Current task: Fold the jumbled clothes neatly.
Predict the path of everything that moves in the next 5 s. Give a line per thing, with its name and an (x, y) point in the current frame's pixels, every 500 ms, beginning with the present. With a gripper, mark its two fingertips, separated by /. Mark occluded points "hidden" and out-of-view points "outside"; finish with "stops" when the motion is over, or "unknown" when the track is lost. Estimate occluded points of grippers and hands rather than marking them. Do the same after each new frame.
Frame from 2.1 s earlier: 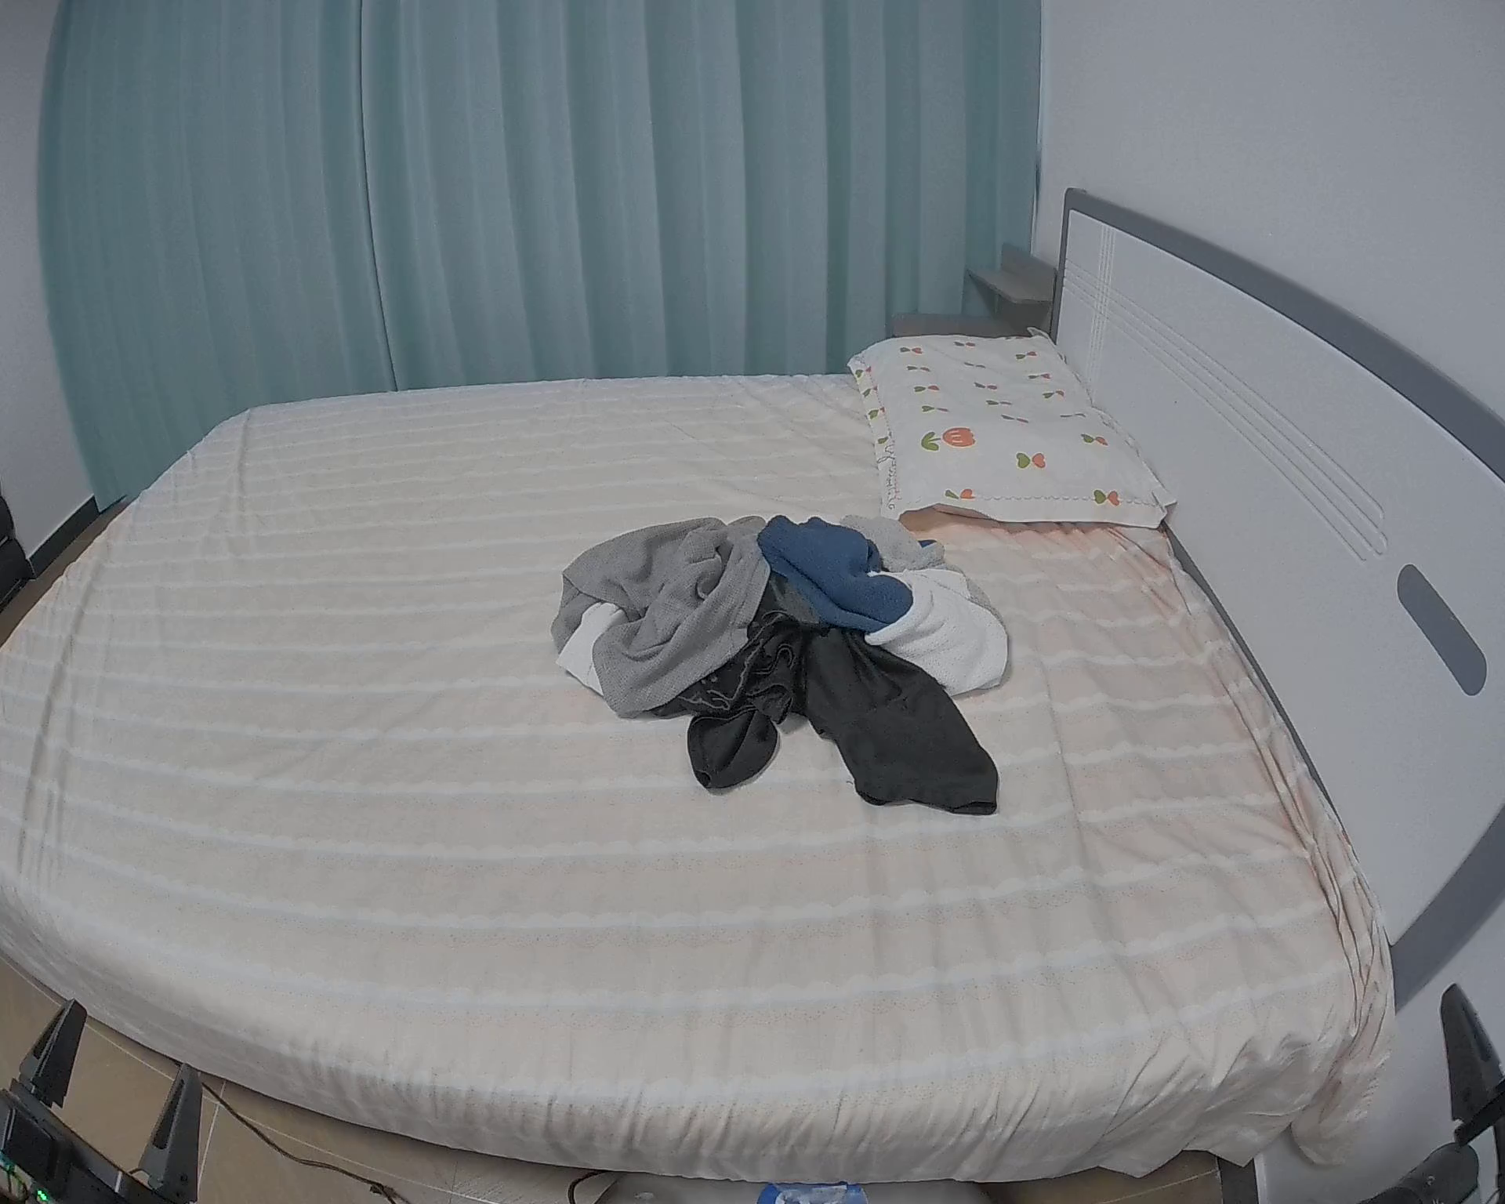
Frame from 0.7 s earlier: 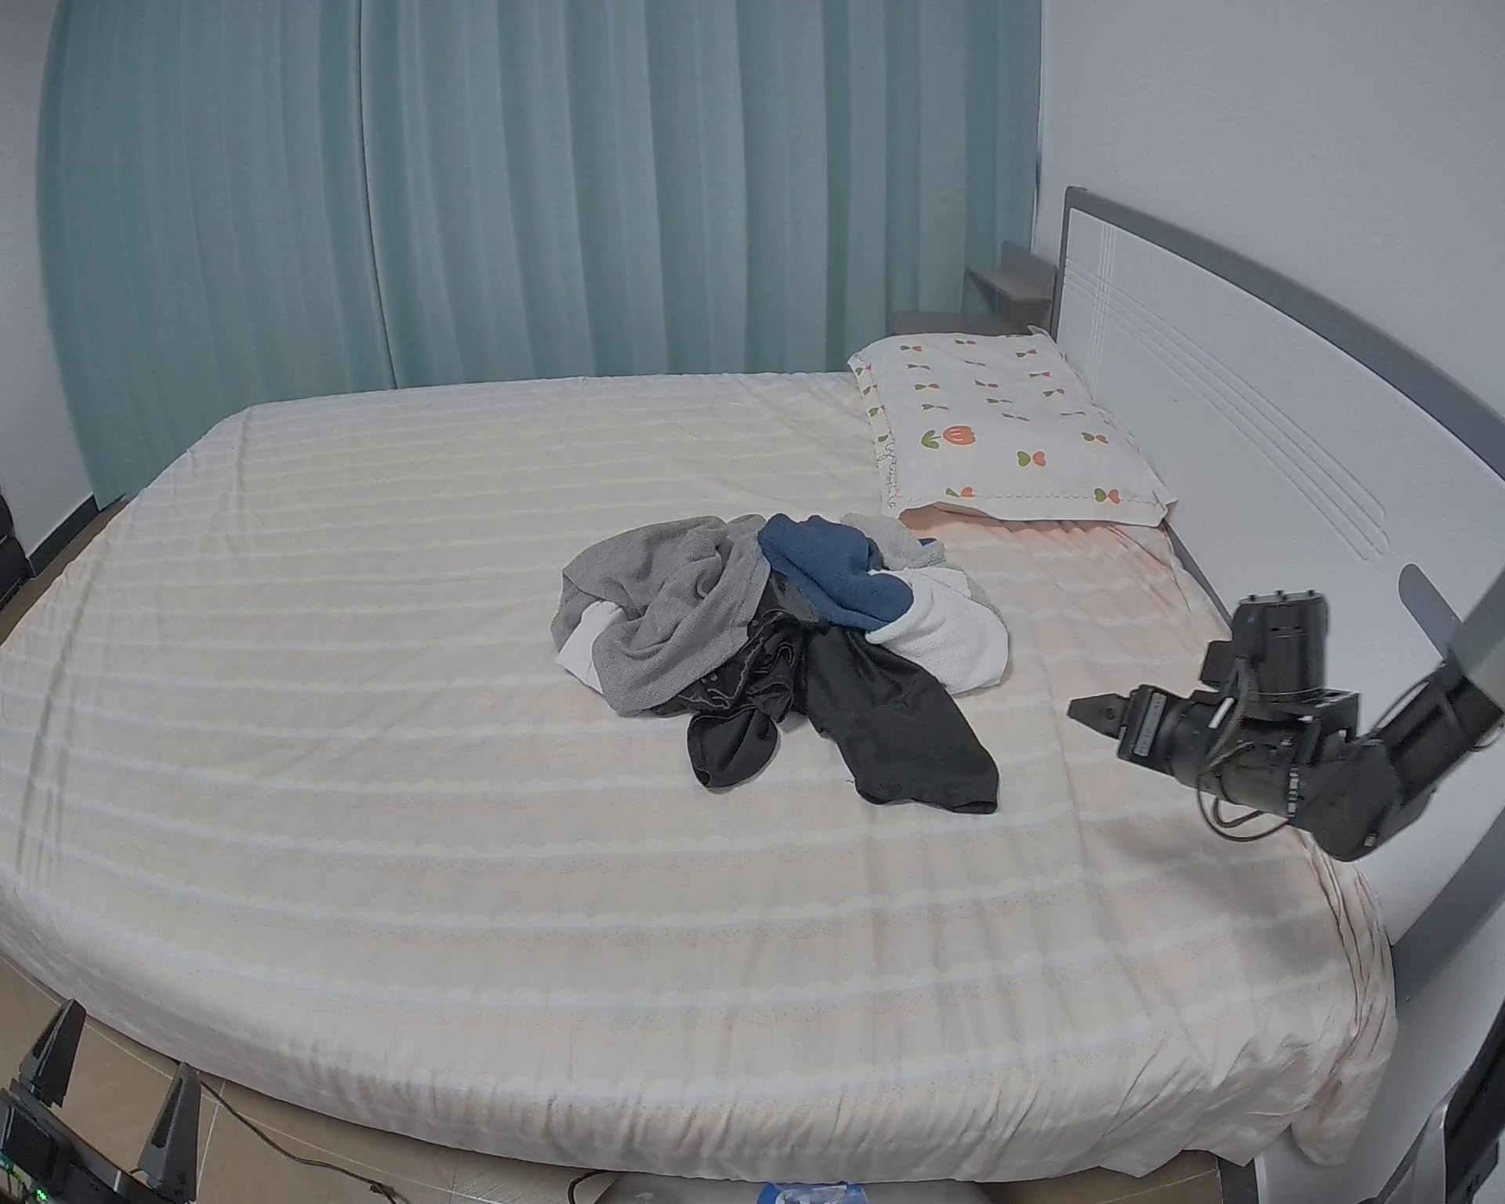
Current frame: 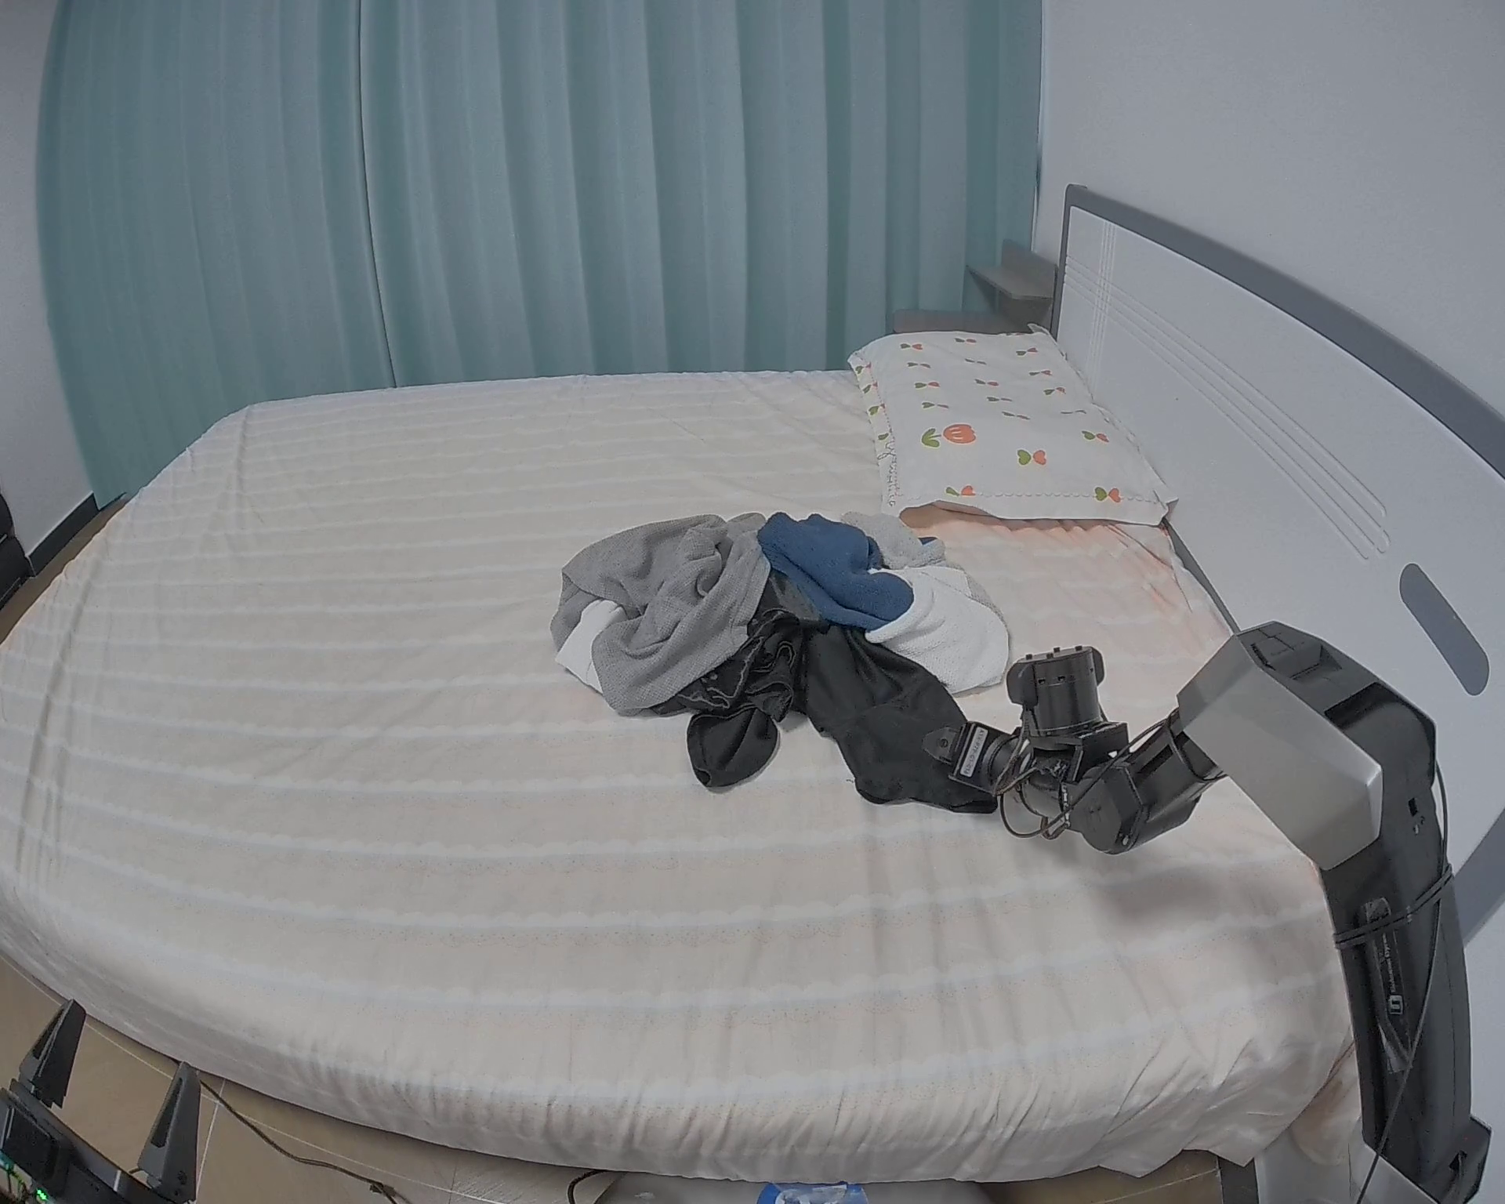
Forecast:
black T-shirt: (851, 713) (851, 713) (849, 710) (863, 721) (880, 732) (901, 746) (916, 756) (924, 756) (928, 755) (933, 753) (919, 733)
robot's left gripper: (79, 1004)/(186, 1066) (79, 1004)/(185, 1066) (79, 1004)/(185, 1066) (79, 1004)/(186, 1066) (25, 901)/(108, 970) (212, 803)/(322, 863) (462, 783)/(589, 817) (672, 783)/(787, 806) (720, 784)/(826, 803) (689, 759)/(789, 767) (717, 754)/(723, 753)
robot's right gripper: (934, 731)/(1015, 763) (913, 745)/(975, 766) (951, 742)/(956, 744) (959, 738)/(964, 741) (1010, 698)/(1014, 703) (1036, 674)/(1041, 679) (1046, 650)/(1050, 656) (1056, 630)/(1060, 636) (1061, 616)/(1064, 622) (1061, 603)/(1065, 609) (1070, 602)/(1074, 608)

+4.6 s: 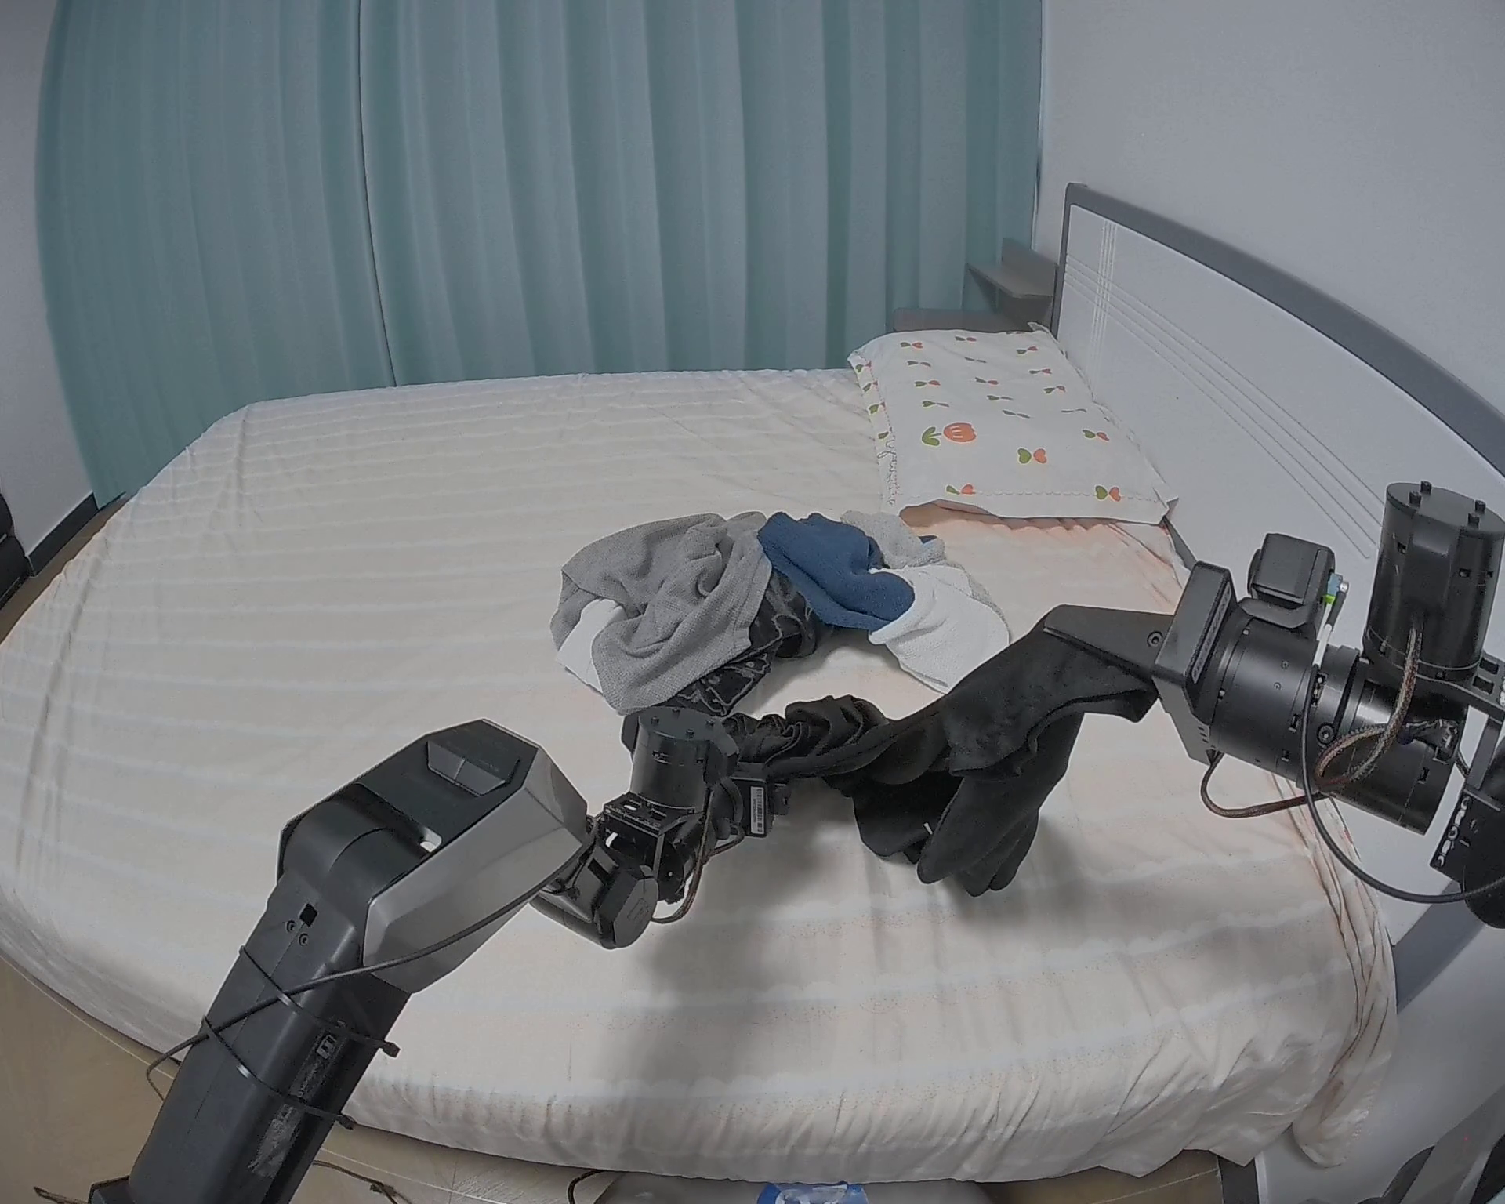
black T-shirt: (934, 752) (915, 728) (896, 704) (875, 708) (854, 769) (835, 806) (830, 804) (838, 801) (865, 808) (889, 803) (892, 783)
robot's left gripper: (685, 762)/(783, 769) (710, 747)/(716, 746) (668, 732)/(675, 730) (618, 627)/(624, 622) (640, 747)/(645, 741) (635, 818)/(641, 813) (621, 827)/(626, 822) (613, 818)/(618, 812) (600, 806)/(605, 800) (597, 794)/(601, 788) (583, 772)/(587, 765)
robot's right gripper: (1062, 601)/(1066, 607) (1070, 606)/(1074, 612) (1025, 549)/(1030, 555) (1016, 393)/(1020, 400) (962, 609)/(966, 615) (961, 673)/(965, 679) (969, 690)/(972, 697) (984, 674)/(988, 680) (996, 652)/(1000, 658) (996, 643)/(1000, 649) (993, 592)/(997, 598)

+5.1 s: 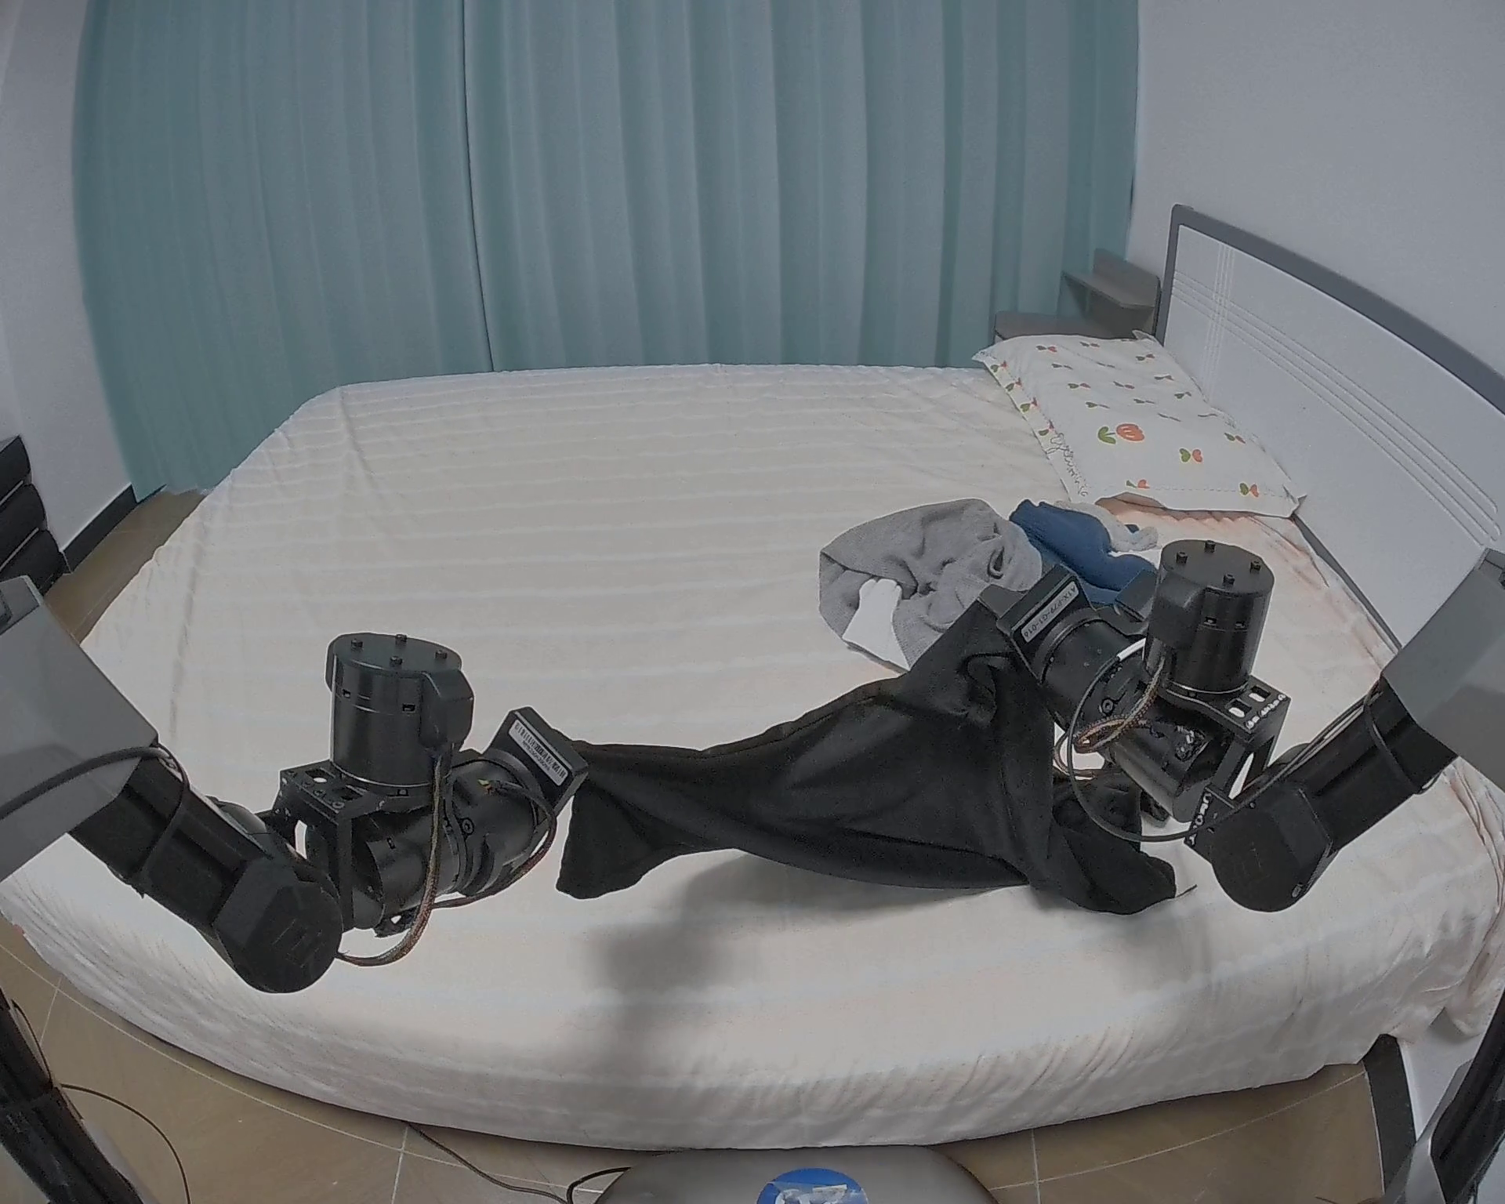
black T-shirt: (891, 778) (889, 774) (896, 779) (903, 785) (910, 790) (904, 694) (898, 637) (881, 691) (860, 785) (851, 840) (851, 868)
robot's left gripper: (583, 771)/(587, 765) (577, 765)/(581, 759) (572, 759)/(576, 753) (578, 768)/(583, 762) (640, 798)/(645, 792) (586, 696)/(592, 689) (511, 483)/(516, 474) (571, 543)/(576, 536) (622, 593)/(626, 587) (645, 691)/(657, 676) (615, 783)/(678, 706)
robot's right gripper: (994, 583)/(998, 589) (991, 572)/(995, 579) (974, 565)/(977, 571) (984, 585)/(988, 591) (1038, 617)/(1042, 623) (1222, 461)/(1223, 470) (1342, 135)/(1344, 145) (1169, 262)/(1172, 269) (1088, 367)/(1091, 373) (1036, 531)/(1042, 538) (1003, 627)/(1064, 693)

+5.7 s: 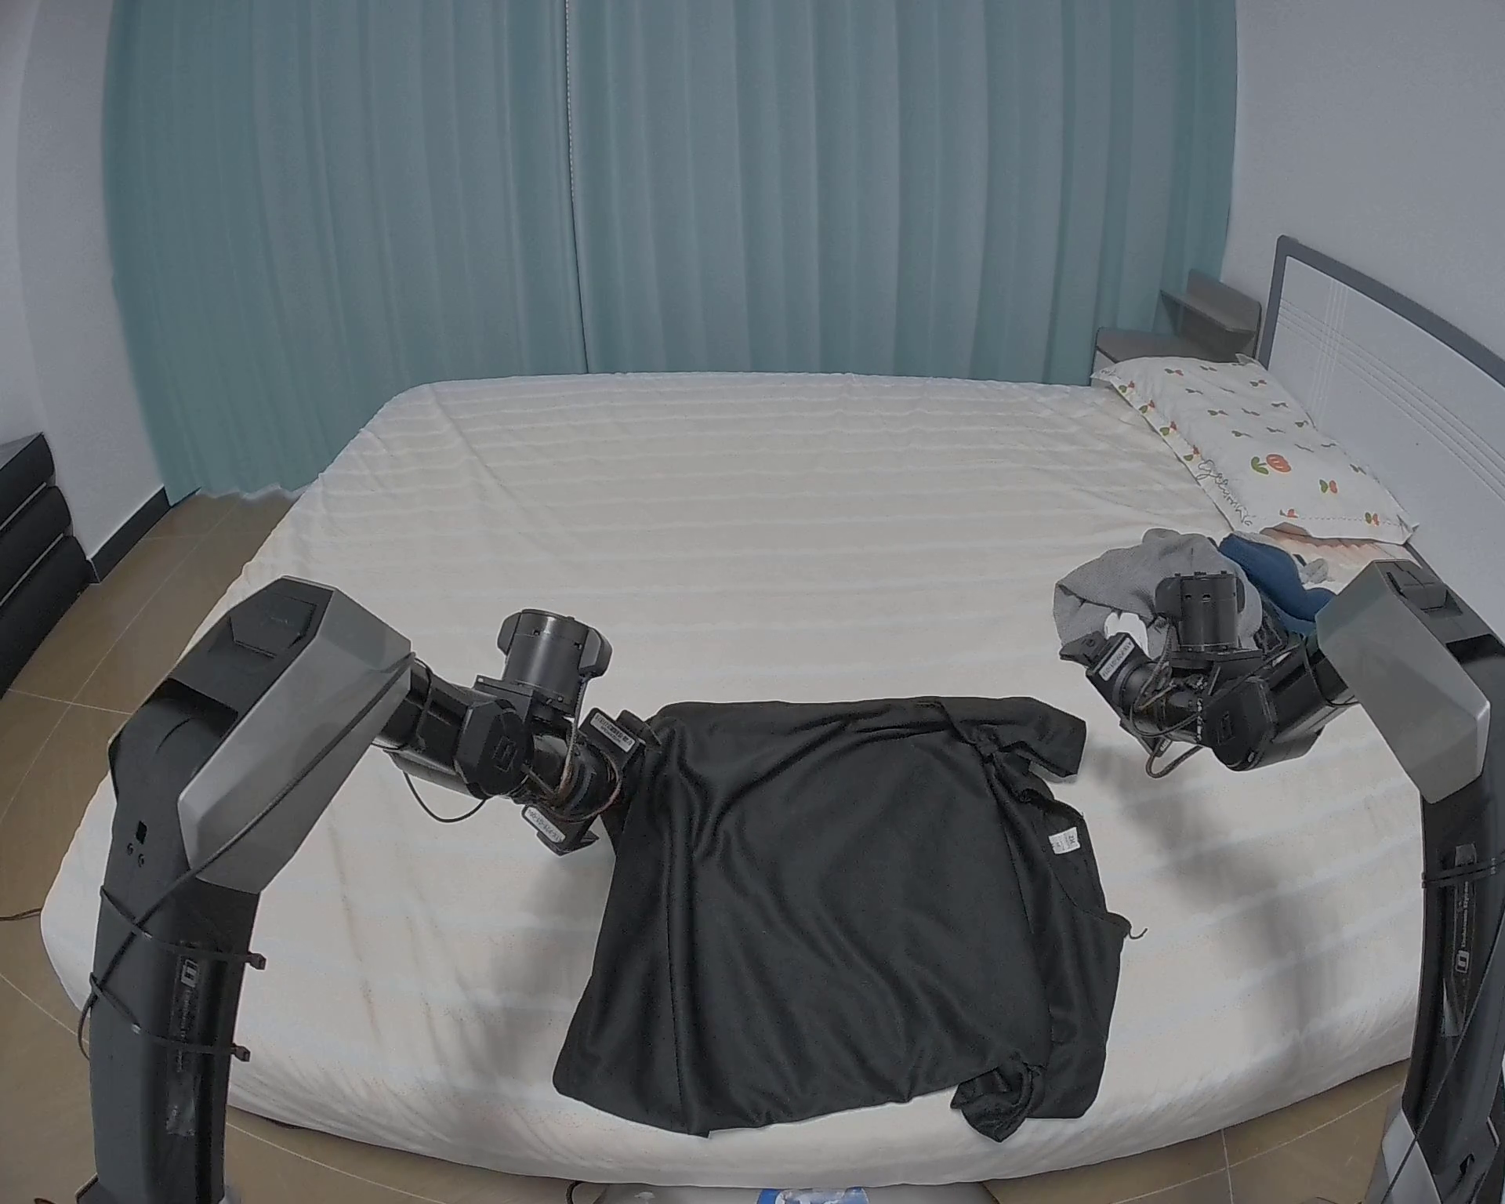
black T-shirt: (851, 908) (848, 897) (845, 886) (841, 872) (838, 847) stops
robot's left gripper: (596, 832)/(655, 748) (564, 869)/(625, 778) (549, 914)/(609, 821) (544, 950)/(607, 862) (550, 968)/(620, 884) (550, 982)/(633, 911) (561, 975)/(648, 912) (571, 976)/(649, 930) (573, 944)/(578, 940) (530, 929)/(535, 926) (516, 976)/(521, 972)
robot's right gripper: (1070, 645)/(1125, 712) (1085, 727)/(1143, 793) (1073, 817)/(1130, 879) (1064, 876)/(1125, 932) (1064, 887)/(1125, 942) (1063, 887)/(1125, 942) (1061, 888)/(1123, 942) (1060, 888)/(1122, 943) (1040, 894)/(1104, 947) (1064, 918)/(1069, 921) (1151, 909)/(1155, 911)

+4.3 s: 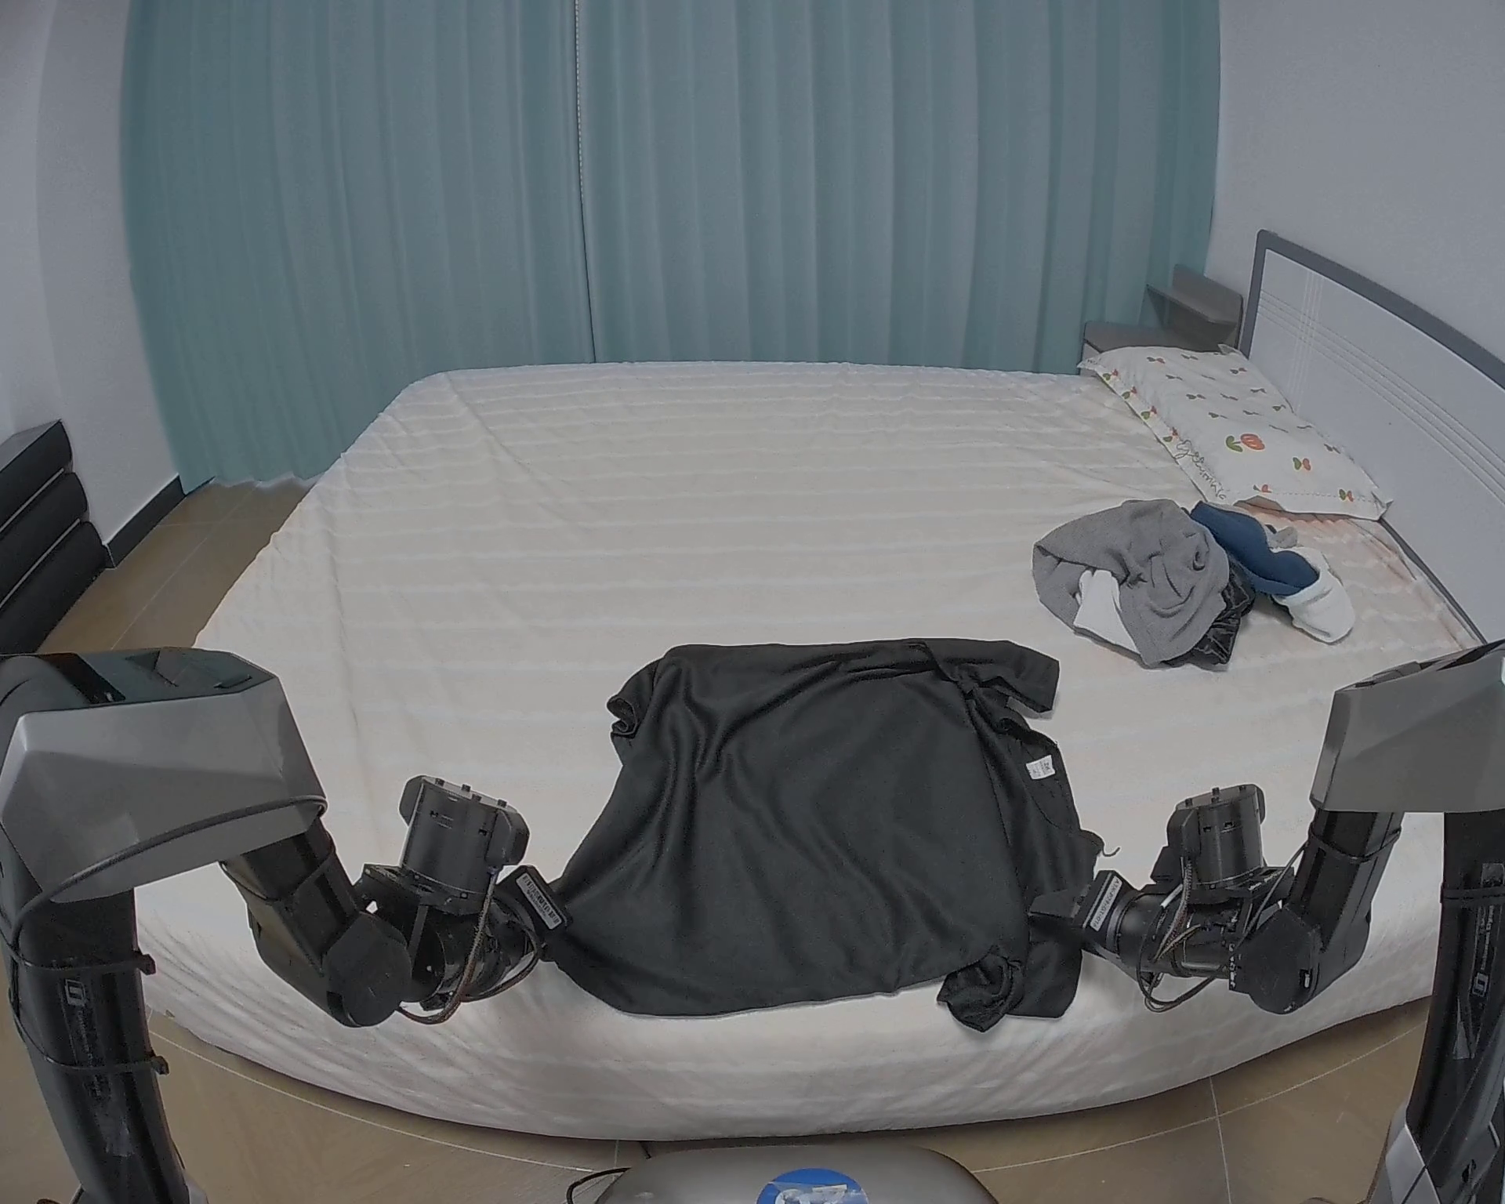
black T-shirt: (832, 828) (832, 832) (849, 849) (850, 857) (849, 858) (847, 883) (850, 932) (851, 944) stops
robot's left gripper: (539, 924)/(544, 920) (522, 948)/(527, 944) (509, 1007)/(515, 1005) (504, 1014)/(524, 1006) (486, 1001)/(581, 948) (502, 965)/(585, 896) (511, 938)/(590, 864) (512, 848)/(579, 768) (521, 813)/(589, 745) (542, 816)/(601, 759) (535, 745)/(539, 741)
robot's right gripper: (1038, 894)/(1084, 931) (1105, 914)/(1109, 917) (1202, 882)/(1206, 884) (1215, 860)/(1221, 864) (1174, 800)/(1229, 862) (1102, 790)/(1145, 870) (1080, 819)/(1125, 897) (1068, 817)/(1109, 896) (1057, 830)/(1101, 907) stops

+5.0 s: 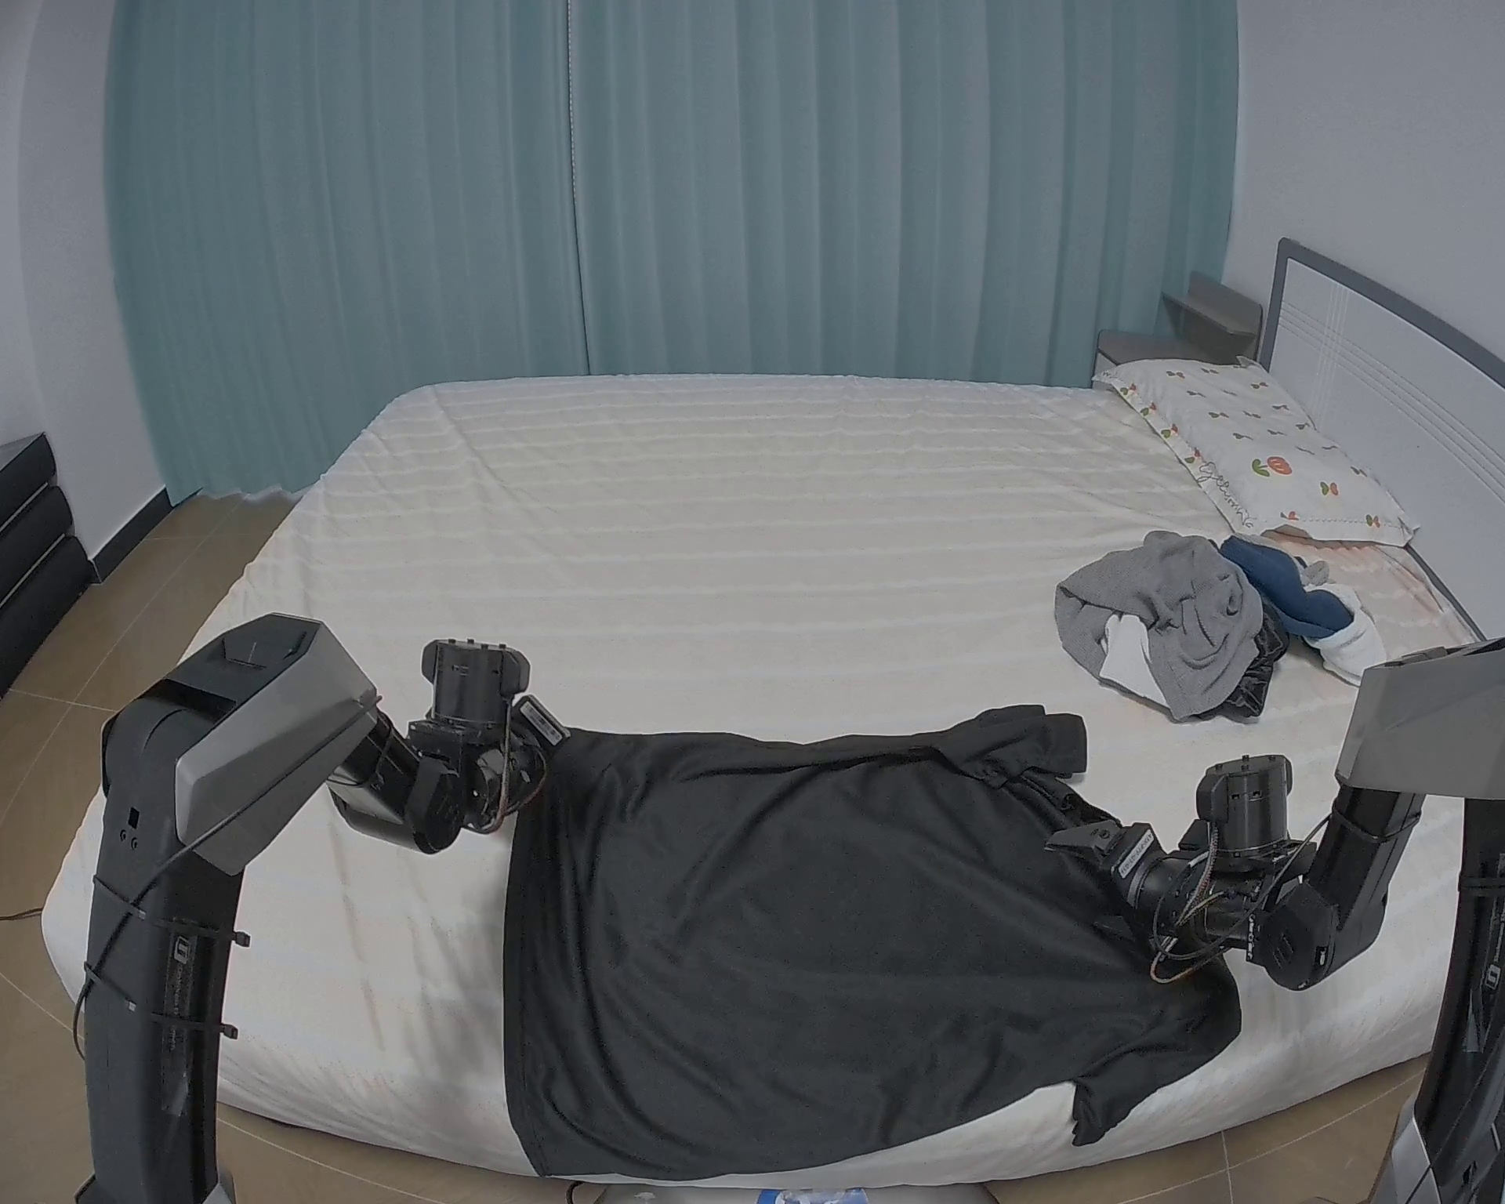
black T-shirt: (839, 943) (821, 908) (821, 910) (821, 912) (821, 912) (821, 894) (822, 881) (823, 868) (821, 862) (810, 866) (799, 870)
robot's left gripper: (535, 745)/(539, 741) (497, 667)/(500, 664) (501, 679)/(511, 669) (459, 721)/(520, 657) (457, 825)/(522, 760) (482, 947)/(554, 879) (494, 1006)/(580, 952) (489, 1005)/(577, 955) (519, 996)/(524, 994) (462, 1022)/(468, 1020) (428, 1030)/(434, 1030)

